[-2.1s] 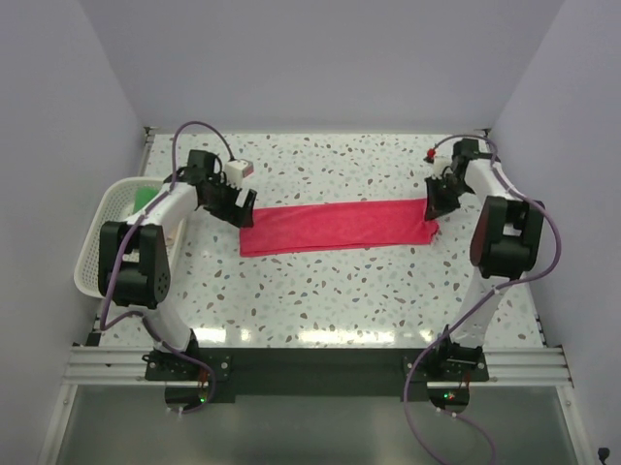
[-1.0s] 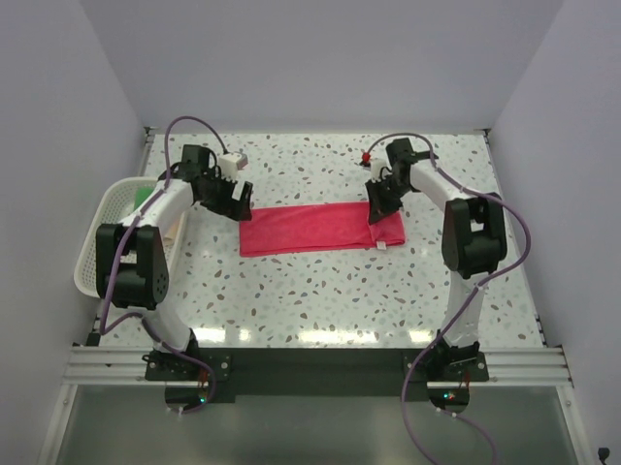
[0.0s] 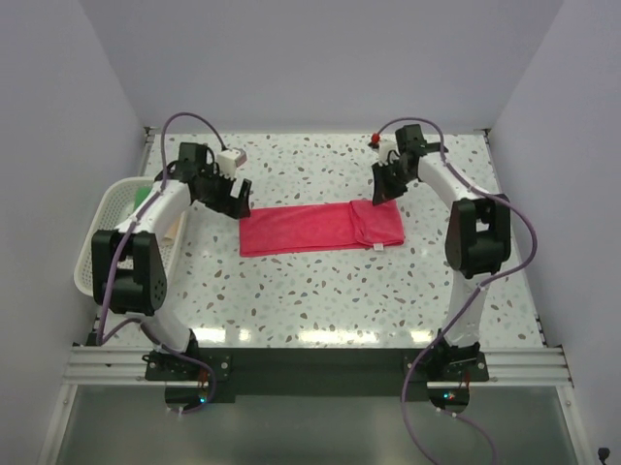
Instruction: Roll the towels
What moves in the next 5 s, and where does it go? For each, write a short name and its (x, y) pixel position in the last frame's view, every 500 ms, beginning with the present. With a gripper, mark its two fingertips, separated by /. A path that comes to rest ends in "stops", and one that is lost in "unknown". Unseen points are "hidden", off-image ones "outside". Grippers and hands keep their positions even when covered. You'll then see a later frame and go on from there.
pink towel: (321, 228) (321, 227) (318, 222) (304, 229) (302, 231) (302, 230) (304, 219) (304, 219) (304, 219) (304, 219) (304, 229)
robot's left gripper: (225, 203)/(249, 214) (252, 225)/(255, 227) (262, 218)/(262, 218) (271, 171)/(280, 177) (274, 183)/(279, 186) (291, 190)/(293, 191) (294, 176)/(313, 190) (253, 160)/(269, 177) (292, 271)/(292, 284) (297, 279)/(295, 293) (300, 293)/(300, 294)
robot's right gripper: (373, 204)/(374, 204) (364, 217)/(366, 217) (385, 214)/(387, 214) (346, 269)/(348, 268) (347, 251)/(349, 250) (335, 268)/(338, 267) (323, 259)/(326, 258) (310, 245)/(315, 244) (310, 252)/(313, 252) (313, 253)/(314, 253) (314, 257)/(315, 257)

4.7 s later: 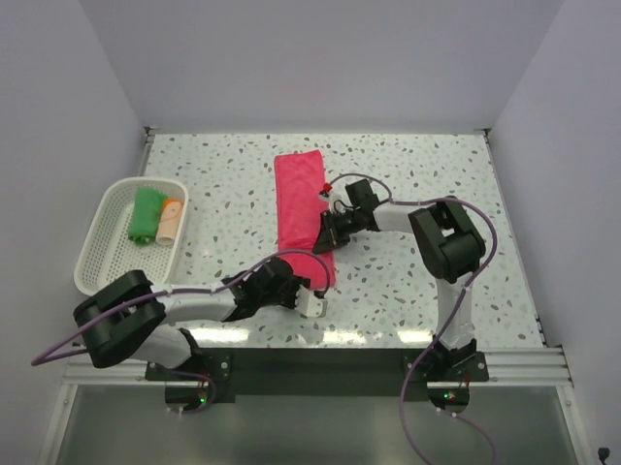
pink towel: (304, 219) (305, 233) (304, 229) (304, 225) (304, 221) (303, 221) (303, 221) (303, 221) (304, 224) stops
robot's left gripper: (298, 279)/(297, 287) (300, 301)/(300, 302) (303, 276)/(303, 277) (298, 253)/(299, 254) (298, 252)/(298, 254) (280, 250)/(282, 262) (300, 262)/(297, 278) (303, 263)/(299, 280) (305, 265)/(304, 267) (310, 274)/(310, 275) (311, 272)/(311, 272)
robot's right gripper: (313, 253)/(314, 253) (317, 267)/(318, 266) (322, 254)/(328, 251) (327, 243)/(337, 238) (324, 256)/(328, 254) (323, 256)/(326, 254) (322, 256)/(325, 255) (322, 256)/(325, 255) (331, 250)/(339, 246) (357, 242)/(363, 230) (323, 281)/(324, 261)

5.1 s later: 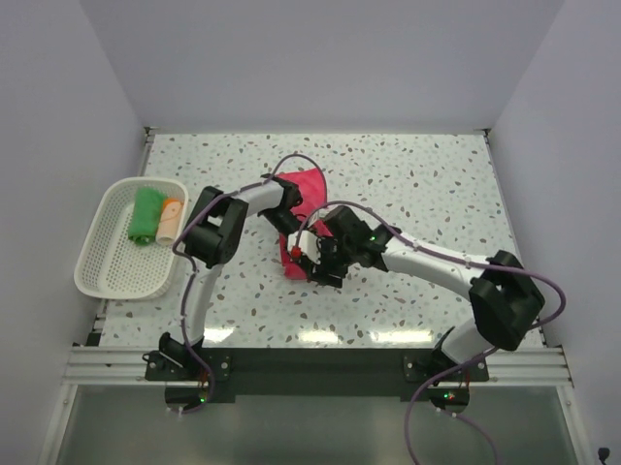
pink towel: (306, 226) (303, 225) (296, 227) (290, 231) stops
robot's left gripper: (311, 272)/(311, 272) (310, 271)/(310, 271) (292, 272)/(292, 273) (275, 254)/(277, 257) (249, 237)/(252, 247) (263, 267)/(261, 288) (285, 268)/(280, 286) (282, 278)/(281, 283) (285, 279)/(284, 283) (285, 272)/(284, 274) (285, 271)/(285, 273)
robot's right gripper: (319, 282)/(320, 261) (317, 271)/(318, 265) (299, 271)/(299, 270) (294, 279)/(294, 279) (296, 281)/(296, 281) (295, 281)/(295, 280) (294, 281)/(294, 281) (294, 281)/(294, 281) (316, 236)/(322, 234) (323, 250)/(327, 239) (292, 288)/(292, 267)

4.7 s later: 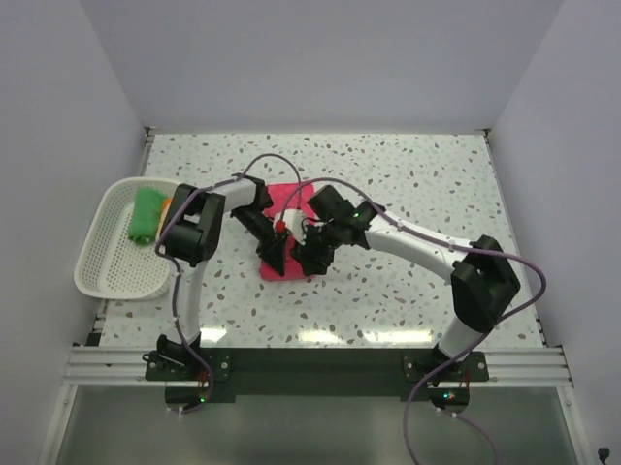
pink towel: (289, 232) (288, 231) (288, 231) (288, 235) (287, 241) (288, 245) (289, 245) (289, 244) (288, 241) stops
robot's left gripper: (285, 272)/(285, 273) (285, 271)/(285, 273) (279, 264)/(278, 270) (234, 228)/(236, 238) (260, 251)/(260, 274) (282, 270)/(277, 291) (284, 280)/(283, 285) (284, 279)/(284, 283) (286, 272)/(286, 273) (288, 270)/(288, 270) (284, 267)/(285, 268)
robot's right gripper: (305, 273)/(307, 258) (291, 284)/(290, 267) (290, 272)/(290, 271) (291, 273)/(291, 272) (287, 277)/(287, 277) (287, 282)/(287, 282) (288, 280)/(289, 280) (314, 239)/(324, 231) (324, 254)/(334, 227) (302, 276)/(305, 257) (298, 272)/(298, 271)

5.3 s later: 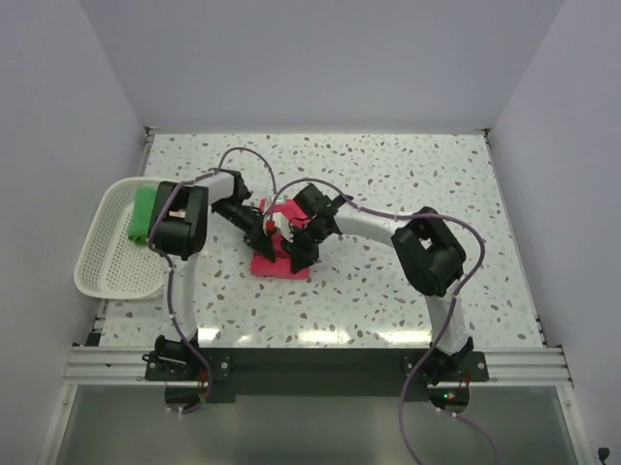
pink towel: (282, 238) (279, 248) (279, 252) (280, 251) (280, 251) (280, 250) (280, 250) stops
robot's left gripper: (274, 256)/(276, 259) (228, 204)/(232, 211) (249, 251)/(251, 279) (279, 270)/(276, 288) (280, 280)/(278, 286) (278, 272)/(277, 276) (279, 268)/(280, 270) (280, 269)/(281, 270) (273, 263)/(274, 267) (203, 192)/(212, 210) (204, 208)/(218, 240)
robot's right gripper: (294, 271)/(294, 270) (293, 279)/(293, 278) (290, 282)/(291, 282) (290, 284)/(291, 284) (291, 274)/(298, 273) (319, 220)/(337, 198) (302, 267)/(304, 242) (286, 279)/(285, 264) (287, 271)/(287, 271) stops

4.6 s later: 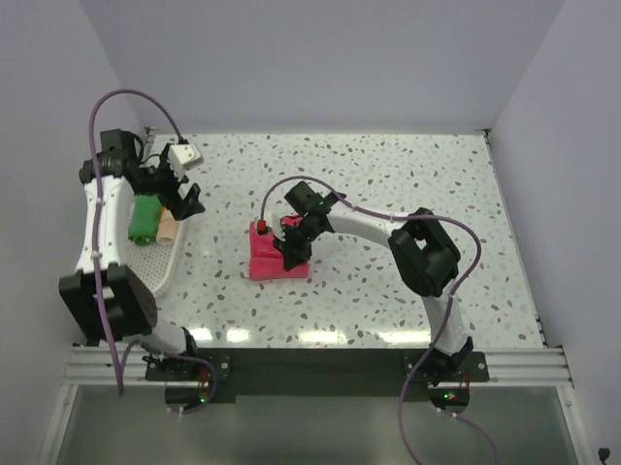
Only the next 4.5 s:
pink towel: (278, 249) (275, 254) (276, 261) (277, 263) (278, 263) (278, 263) (278, 263) (278, 263) stops
robot's left gripper: (190, 181)/(206, 207) (226, 228)/(234, 259) (270, 270)/(267, 291) (270, 278)/(270, 284) (272, 283)/(271, 290) (271, 275)/(271, 280) (272, 273)/(272, 275) (272, 273)/(272, 275) (272, 272)/(272, 276) (255, 242)/(255, 254)
robot's right gripper: (286, 268)/(286, 267) (282, 271)/(282, 271) (284, 278)/(284, 278) (285, 279)/(285, 278) (303, 251)/(312, 239) (343, 221)/(353, 199) (325, 247)/(326, 238) (288, 282)/(286, 265) (285, 278)/(284, 269) (284, 277)/(283, 271)

